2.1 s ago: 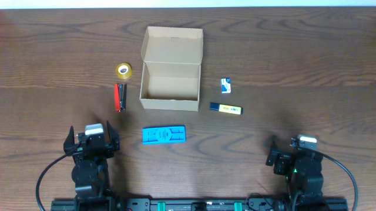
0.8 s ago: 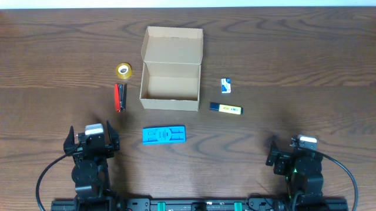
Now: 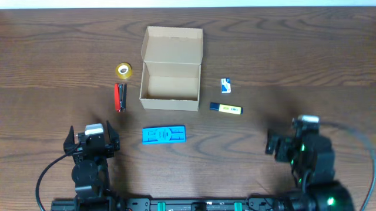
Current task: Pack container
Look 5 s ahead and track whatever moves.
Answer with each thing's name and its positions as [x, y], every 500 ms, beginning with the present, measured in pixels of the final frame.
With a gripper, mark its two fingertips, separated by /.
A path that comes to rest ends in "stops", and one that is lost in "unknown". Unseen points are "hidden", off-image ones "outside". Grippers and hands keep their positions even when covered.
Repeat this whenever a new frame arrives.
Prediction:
small blue and white staples box: [226, 86] [226, 86] [226, 86] [226, 86] [226, 86] hidden hidden hidden hidden hidden [179, 86]
robot's right gripper: [269, 127]/[302, 130] [245, 76]/[276, 77] [224, 74]/[251, 76] [217, 80]/[242, 80] [220, 86]/[234, 85] [225, 87]/[230, 87] [223, 66]/[229, 65] [184, 68]/[189, 65] [175, 84]/[184, 80] [172, 85]/[192, 75] [218, 102]/[238, 87]

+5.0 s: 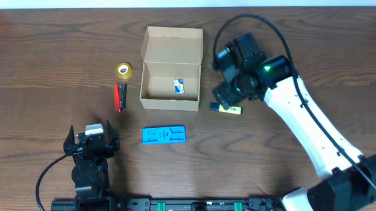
yellow highlighter with dark blue cap: [226, 108] [226, 108] [226, 108] [227, 110] [227, 87] [195, 72] [181, 84] [180, 97] hidden hidden hidden
robot's right gripper: [218, 102]/[238, 87] [222, 118]/[241, 100] [221, 118]/[235, 104] [228, 114]/[230, 112] [224, 87]/[227, 85] [190, 71]/[193, 68] [180, 88]/[182, 85] [171, 84]/[183, 68] [164, 122]/[167, 98] [167, 141]/[168, 119] [169, 147]/[170, 127]

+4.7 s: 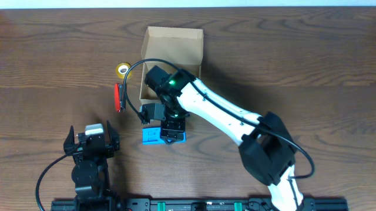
blue rectangular plastic eraser: [164, 135] [163, 135] [163, 136] [163, 136] [163, 133] [162, 129] [164, 111] [167, 97] [169, 94] [170, 90] [170, 90]
robot's right gripper: [168, 143]/[169, 121] [169, 150]/[170, 130] [166, 145]/[166, 128] [165, 147]/[166, 125] [165, 137]/[166, 127] [167, 136]/[169, 125] [158, 116]/[161, 102] [173, 78]/[180, 66] [173, 88]/[179, 77] [166, 89]/[179, 65] [184, 70]/[207, 44]

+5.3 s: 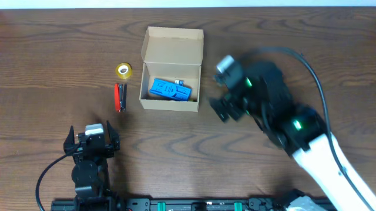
red and black stapler: [120, 97] [120, 97] [120, 97] [120, 97] [120, 97] [120, 97] [120, 97] [120, 97] [120, 97] [119, 92] [117, 84]
robot's left gripper: [74, 127]/[106, 122] [74, 127]/[106, 122] [74, 127]/[106, 122] [74, 127]/[106, 122] [83, 125]/[115, 124] [91, 97]/[122, 98] [109, 89]/[134, 89] [106, 90]/[130, 86] [109, 104]/[132, 98] [112, 105]/[123, 102] [116, 100]/[121, 98]
robot's right gripper: [212, 101]/[238, 79] [238, 145]/[266, 131] [241, 149]/[269, 136] stops

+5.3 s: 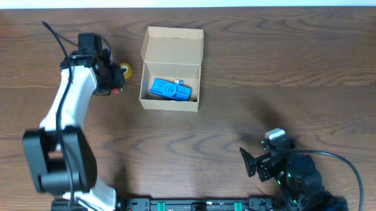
red and black stapler: [116, 79] hidden hidden [167, 83] [157, 84] [149, 86] stops
yellow tape roll: [123, 71] hidden hidden [123, 71] [123, 71] [123, 71] [123, 71] [123, 71] [121, 65] [117, 56] [123, 55]
robot's left gripper: [115, 80]/[121, 79] [161, 77]/[166, 78] [166, 87]/[171, 88] [160, 83]/[181, 85] [134, 55]/[162, 48] [99, 72]/[117, 51] [113, 89]/[122, 71] [115, 86]/[123, 68] [121, 78]/[121, 77] [114, 70]/[115, 69] [139, 62]/[140, 62]

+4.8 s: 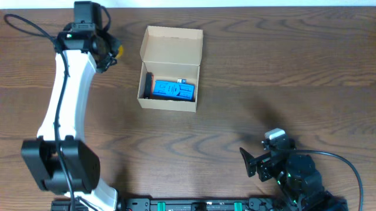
yellow tape roll: [115, 50] [136, 62] [156, 74] [172, 83] stops
robot's left gripper: [113, 54]/[114, 53] [161, 72]/[163, 71] [167, 84]/[171, 82] [157, 80]/[182, 69] [145, 76]/[173, 63] [143, 81]/[172, 68] [107, 62]/[126, 43] [89, 32]/[89, 32] [112, 40]/[112, 39] [141, 49]/[141, 49] [149, 49]/[149, 48]
robot's right gripper: [241, 149]/[270, 136] [241, 149]/[270, 136] [241, 149]/[270, 136] [241, 149]/[270, 136] [241, 149]/[270, 136] [245, 141]/[274, 130] [244, 87]/[280, 77] [239, 46]/[239, 46] [222, 49]/[222, 49] [210, 55]/[210, 55] [199, 50]/[199, 50]

